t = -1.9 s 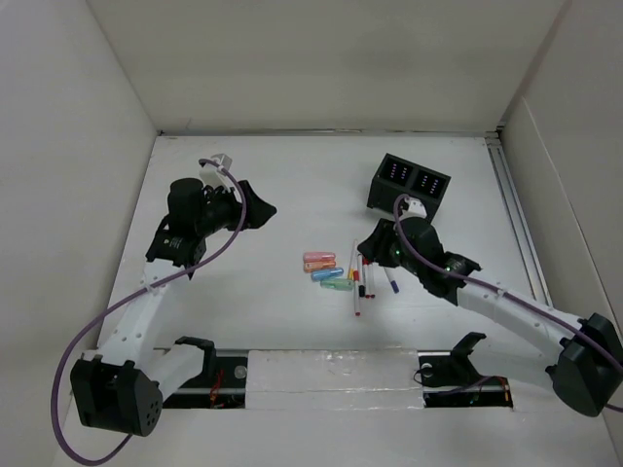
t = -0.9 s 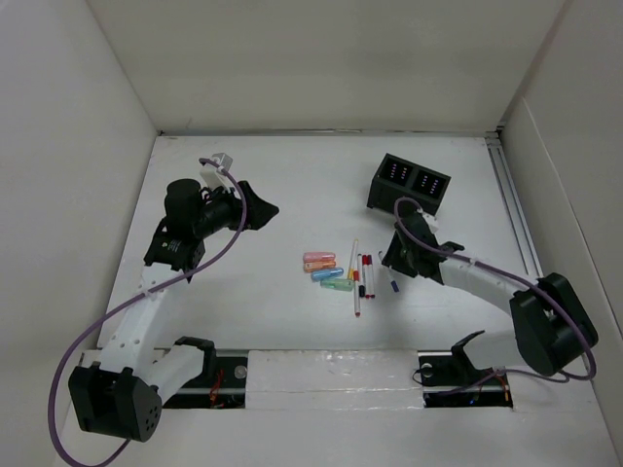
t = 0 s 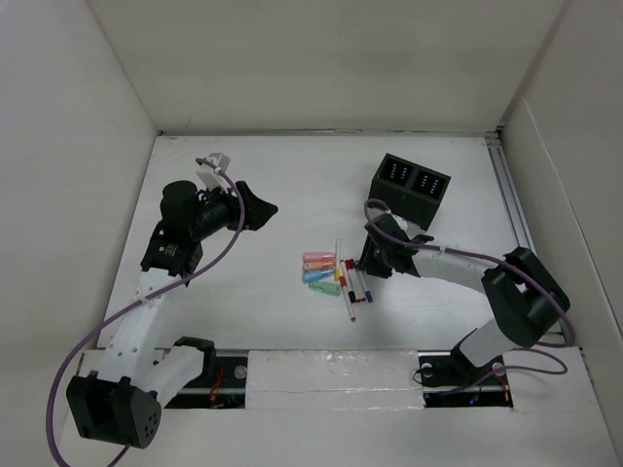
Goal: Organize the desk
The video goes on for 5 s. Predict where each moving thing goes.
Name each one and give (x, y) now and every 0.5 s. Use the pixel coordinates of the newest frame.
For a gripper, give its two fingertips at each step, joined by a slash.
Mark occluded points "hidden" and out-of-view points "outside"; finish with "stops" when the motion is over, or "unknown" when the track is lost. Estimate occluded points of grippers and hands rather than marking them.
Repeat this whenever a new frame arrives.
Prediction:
blue-capped white marker: (364, 280) (364, 279) (364, 280) (357, 284) (359, 286) (368, 255) (398, 186) hidden hidden hidden (398, 180)
red-capped white marker: (352, 281) (352, 281) (353, 283) (341, 289) stops
black-capped white marker: (348, 281) (348, 281) (348, 285) (336, 292) (331, 292) stops
red-capped white marker: (348, 299) (348, 299) (346, 299) (325, 307) (310, 311) stops
green highlighter: (325, 288) (325, 288) (323, 287) (309, 294) (295, 300) stops
robot's right gripper: (358, 267)/(368, 271) (357, 259)/(366, 261) (353, 263)/(362, 264) (355, 271)/(358, 271) (360, 271)/(363, 272) (370, 240)/(373, 240) (414, 150)/(416, 152) (425, 139)/(427, 141) (400, 146)/(410, 152) (365, 170)/(365, 170) (351, 266)/(363, 268)

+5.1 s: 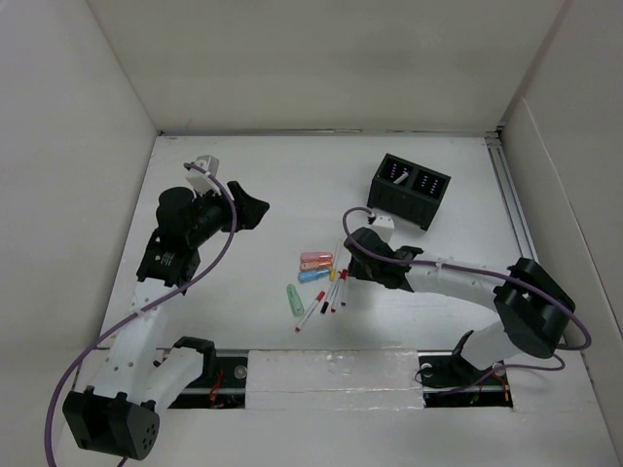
purple-capped white marker: (347, 284) (346, 284) (347, 284) (350, 284) (355, 281) (355, 281) (355, 281) (356, 281) (361, 263) (379, 201) (408, 156)
robot's right gripper: (351, 267)/(361, 268) (348, 273)/(355, 274) (348, 270)/(354, 271) (352, 270)/(355, 270) (362, 231)/(362, 231) (365, 236)/(375, 239) (354, 269)/(367, 271) (356, 265)/(359, 266) (358, 253)/(359, 253) (402, 153)/(403, 154) (422, 138)/(423, 139)

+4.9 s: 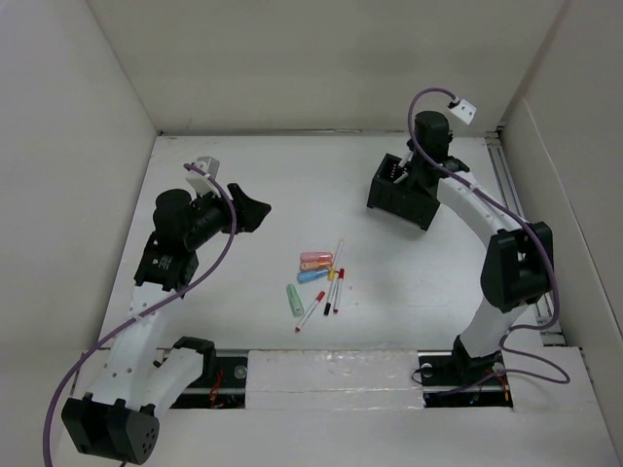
purple-capped white marker: (408, 156) hidden hidden (398, 180) (398, 180) (398, 180) (398, 180) (398, 180) hidden (398, 180) hidden
red-capped white marker: (339, 291) (339, 291) (339, 291) (339, 291) (339, 292) (344, 293) (348, 291) (350, 272) (374, 190) (400, 161) hidden
robot's right gripper: (424, 133)/(425, 134) (412, 144)/(415, 146) (389, 172)/(389, 172) (345, 255)/(352, 256) (340, 274)/(346, 274) (347, 275)/(354, 276) (350, 275)/(351, 275) (350, 254)/(352, 254) (386, 163)/(388, 164) (418, 135)/(419, 136) (413, 146)/(416, 148)

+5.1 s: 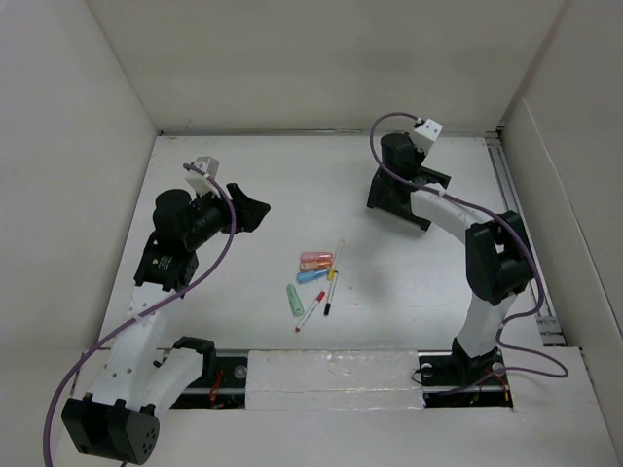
black-capped white marker: (331, 293) (331, 293) (331, 293) (333, 293) (336, 292) (340, 292) (374, 228) (396, 170) (400, 162) hidden (396, 177)
robot's right gripper: (407, 152)/(413, 155) (363, 183)/(363, 183) (327, 263)/(339, 263) (331, 278)/(339, 277) (336, 279)/(340, 279) (340, 277)/(341, 277) (372, 216)/(374, 217) (428, 128)/(428, 128) (393, 150)/(393, 150) (346, 238)/(360, 241) (338, 244)/(348, 246)

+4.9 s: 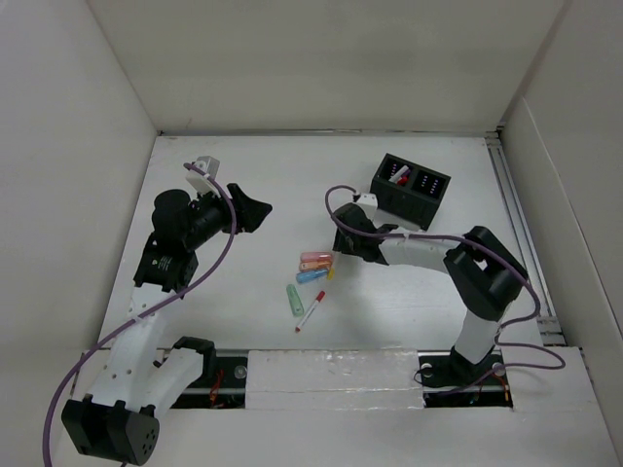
yellow-capped white marker: (336, 260) (340, 260) (348, 263) (357, 237) (416, 152) hidden hidden hidden (387, 171) stops
red-capped white marker: (310, 311) (310, 311) (310, 311) (310, 311) (310, 311) (310, 311) (310, 311) (310, 311) (310, 311) (312, 310) (331, 310)
robot's right gripper: (338, 243)/(350, 245) (343, 245)/(351, 246) (350, 249)/(352, 249) (361, 216)/(363, 217) (435, 125)/(437, 127) (420, 135)/(422, 137) (394, 140)/(407, 146) (349, 193)/(349, 193) (307, 292)/(324, 290) (310, 301)/(317, 301) (329, 297)/(338, 297)

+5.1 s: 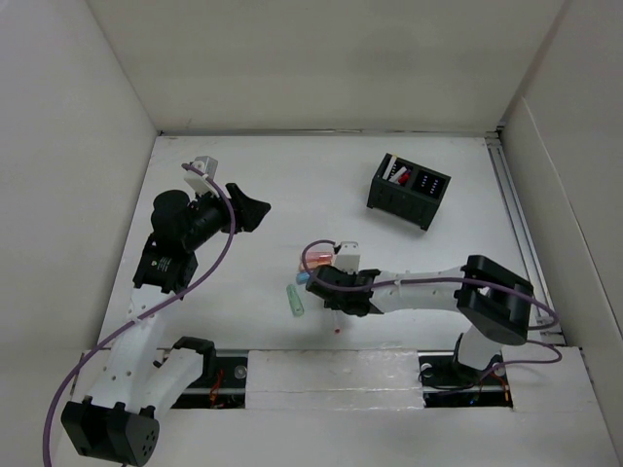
red-capped white marker: (334, 309) (337, 309) (344, 284) (392, 182) (401, 160) hidden (394, 172) stops
green highlighter: (295, 300) (295, 300) (295, 300) (295, 300) (295, 300) (295, 300) (295, 300) (295, 300) hidden (351, 192) hidden
robot's right gripper: (330, 296)/(340, 296) (333, 294)/(336, 294) (342, 265)/(344, 266) (401, 147)/(403, 148) (419, 138)/(420, 139) (397, 145)/(408, 150) (344, 185)/(344, 185) (290, 302)/(313, 293) (291, 301)/(297, 298) (333, 211)/(340, 211) (432, 175)/(437, 180)

